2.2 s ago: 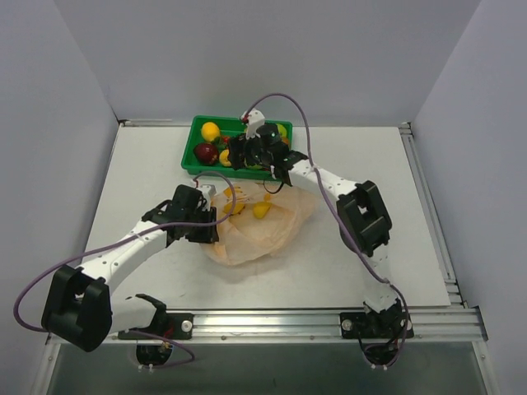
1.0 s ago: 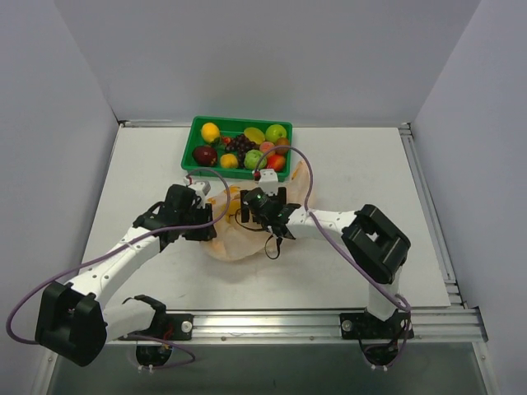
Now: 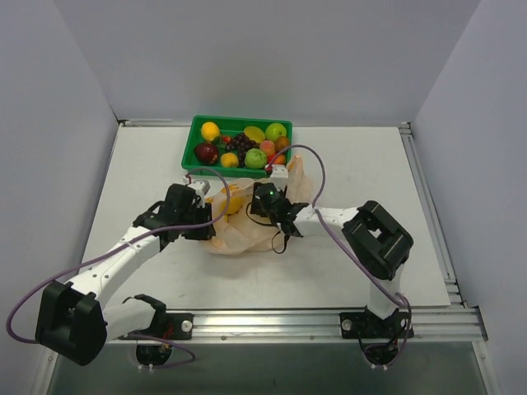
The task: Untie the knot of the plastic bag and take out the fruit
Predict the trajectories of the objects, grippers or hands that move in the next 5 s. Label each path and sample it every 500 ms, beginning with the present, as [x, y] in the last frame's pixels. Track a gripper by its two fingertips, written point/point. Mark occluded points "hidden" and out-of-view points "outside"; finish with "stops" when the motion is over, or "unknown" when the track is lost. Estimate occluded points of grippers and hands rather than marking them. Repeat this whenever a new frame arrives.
translucent orange plastic bag: [257, 211] [249, 225] [246, 229] [247, 231] [249, 231] [249, 231] [249, 231] [250, 231] [253, 231] [262, 227] [262, 227]
long yellow mango: hidden [249, 230] [240, 232] [238, 234] [243, 236] [249, 239] [247, 238] [241, 210] [253, 158] [266, 146] [263, 141]
yellow lemon: [233, 204] [236, 216] [225, 217] [229, 217] hidden hidden hidden [236, 213] stops
robot's left gripper: [205, 234]/[215, 234] [199, 229]/[206, 229] [202, 231]/[207, 232] [195, 230]/[200, 230] [199, 231]/[204, 231] [199, 231]/[205, 231] [200, 231]/[205, 231] [198, 230]/[203, 230] [205, 233]/[210, 234] [216, 240]/[220, 242] [216, 241]/[221, 243]
robot's right gripper: [254, 203]/[265, 203] [244, 229]/[254, 225] [232, 234]/[240, 229] [234, 227]/[242, 222] [241, 245]/[258, 232] [235, 235]/[246, 223] [236, 242]/[243, 234] [240, 224]/[248, 215] [250, 161]/[259, 155] [257, 141]/[267, 138] [248, 129]/[267, 121]

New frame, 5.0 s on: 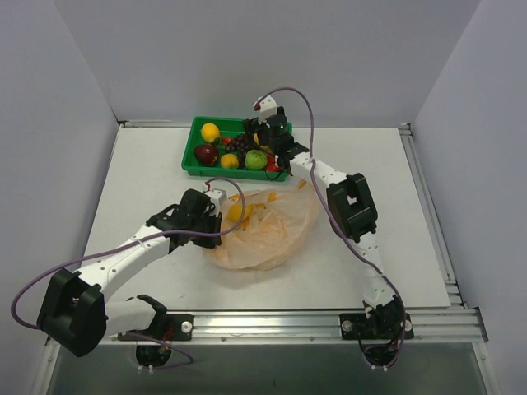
translucent orange plastic bag: [262, 227] [261, 227] [260, 227] [261, 229] [254, 234] [244, 237] [242, 238] [245, 237] [243, 231] [257, 235] [273, 242]
yellow lemon: [240, 211] [240, 211] hidden hidden hidden hidden hidden [223, 215] [228, 214] hidden hidden
robot's left gripper: [216, 241]/[221, 243] [212, 238]/[217, 240] [195, 216]/[217, 221] [226, 196]/[250, 206] [227, 228]/[245, 231] [194, 244]/[213, 242] [199, 233]/[224, 228] [198, 231]/[223, 225] [189, 241]/[213, 235] [206, 227]/[228, 223] [234, 235]/[256, 236]
robot's right gripper: [247, 130]/[268, 121] [254, 141]/[277, 129] [272, 195]/[293, 180] [278, 217]/[301, 206] [277, 226]/[296, 223] [276, 234]/[293, 232] [263, 229]/[284, 217] [244, 219]/[259, 197] [249, 211]/[249, 211] [265, 225]/[265, 225] [289, 243]/[289, 243]

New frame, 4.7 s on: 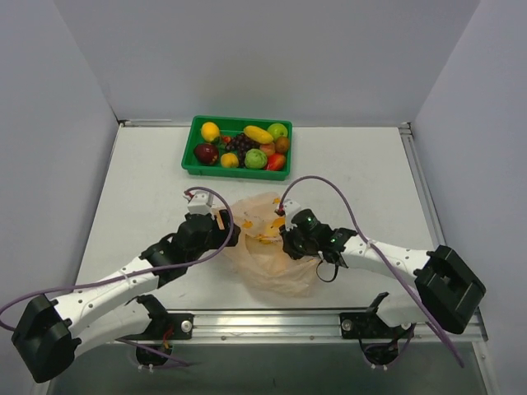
translucent orange plastic bag: [270, 245] [276, 240] [278, 239] [278, 240] [286, 236] [295, 230] [302, 234] stops
yellow lemon: hidden [276, 226] [277, 228] [282, 235] [284, 220] [251, 162] [230, 139] [225, 145] hidden hidden [222, 150]
yellow pear: hidden hidden hidden hidden hidden [283, 202] [291, 206] stops
robot's left gripper: [217, 230]/[239, 229] [244, 229]/[266, 233] [260, 218]/[283, 229] [267, 225]/[285, 239] [270, 213]/[287, 228] [238, 172]/[258, 179] [216, 147]/[237, 144] [217, 135]/[239, 131] [211, 136]/[236, 132] [236, 187]/[264, 190] [249, 227]/[274, 232]
robot's right gripper: [284, 249]/[284, 249] [293, 227]/[293, 227] [292, 227]/[292, 227] [296, 229]/[296, 229] [304, 225]/[304, 225] [322, 229]/[322, 229] [332, 233]/[332, 233] [324, 239]/[329, 238] [313, 222]/[342, 216] [297, 205]/[321, 188] [294, 196]/[306, 186]

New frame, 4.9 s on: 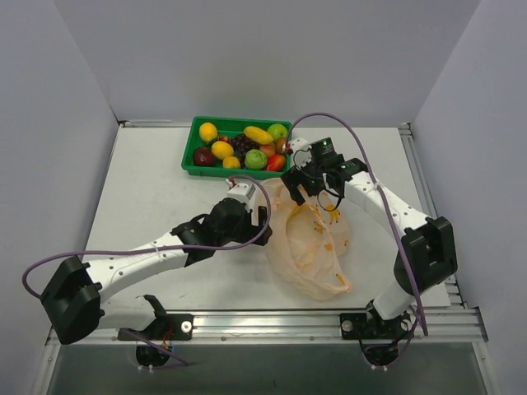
translucent orange plastic bag: [305, 237] [299, 232] [292, 248] [295, 250] [294, 252] [294, 255] [294, 256] [290, 249] [288, 242] [287, 246] [289, 253]
yellow pear: [293, 210] [299, 201] [297, 230] [303, 231] [302, 237] [302, 239] [302, 239] [293, 232] [280, 216] [251, 162] [231, 127]
robot's left gripper: [245, 226]/[271, 231] [252, 224]/[278, 227] [253, 216]/[279, 224] [288, 221]/[308, 235] [294, 222]/[313, 237] [301, 227]/[317, 240] [300, 232]/[316, 244] [282, 233]/[296, 242] [274, 216]/[287, 225] [247, 168]/[261, 170] [213, 119]/[228, 114]
robot's right gripper: [292, 197]/[310, 182] [301, 179]/[301, 179] [307, 214]/[307, 214] [318, 217]/[318, 217] [315, 226]/[315, 226] [317, 229]/[317, 229] [316, 232]/[316, 232] [317, 225]/[317, 225] [319, 224]/[319, 224] [316, 232]/[316, 232] [319, 227]/[319, 227]

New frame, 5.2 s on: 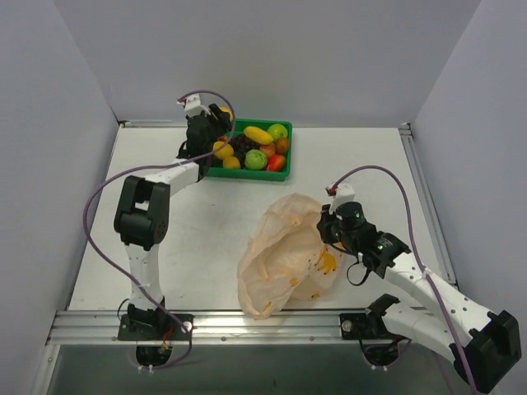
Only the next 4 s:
translucent orange plastic bag: [290, 255] [294, 255] [304, 253] [318, 263] [324, 263] [298, 266] stops
yellow pear: [224, 116] [229, 131] stops
robot's left gripper: [213, 117]/[228, 112] [213, 117]/[235, 111] [150, 120]/[179, 110] [110, 216]/[143, 206] [106, 238]/[138, 226] [125, 231]/[156, 223] [110, 235]/[141, 225] stops
robot's right gripper: [318, 226]/[318, 226] [322, 220]/[323, 220] [331, 218]/[335, 217] [346, 231]/[377, 228] [344, 240]/[375, 237] [321, 218]/[350, 211] [380, 226]/[415, 227] [383, 233]/[418, 236] [382, 233]/[417, 236]

